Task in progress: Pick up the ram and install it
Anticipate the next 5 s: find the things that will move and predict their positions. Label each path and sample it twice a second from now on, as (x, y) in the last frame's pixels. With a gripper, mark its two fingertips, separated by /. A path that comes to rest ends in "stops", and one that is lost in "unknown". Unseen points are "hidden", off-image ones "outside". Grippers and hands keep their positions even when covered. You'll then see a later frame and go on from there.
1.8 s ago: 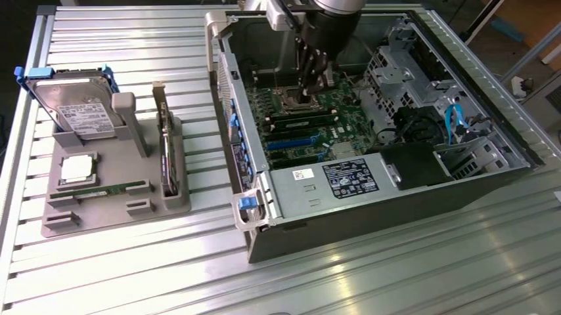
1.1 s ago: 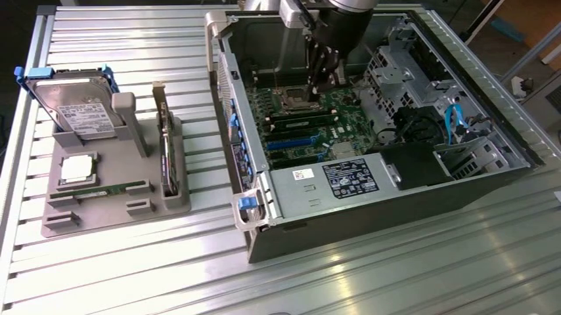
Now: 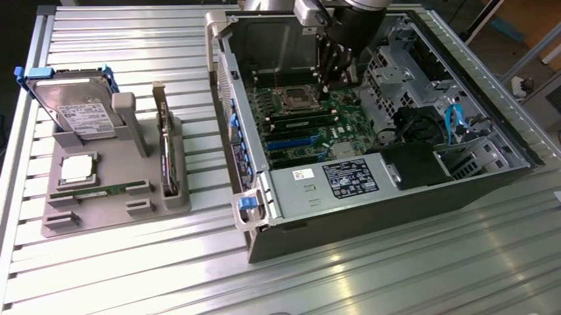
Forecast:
gripper: (322, 94)/(322, 94) (323, 93)/(323, 93) (325, 90)/(325, 90) (327, 86)/(327, 87) (330, 82)/(330, 82) (332, 77)/(332, 77) (335, 71)/(335, 71) stops

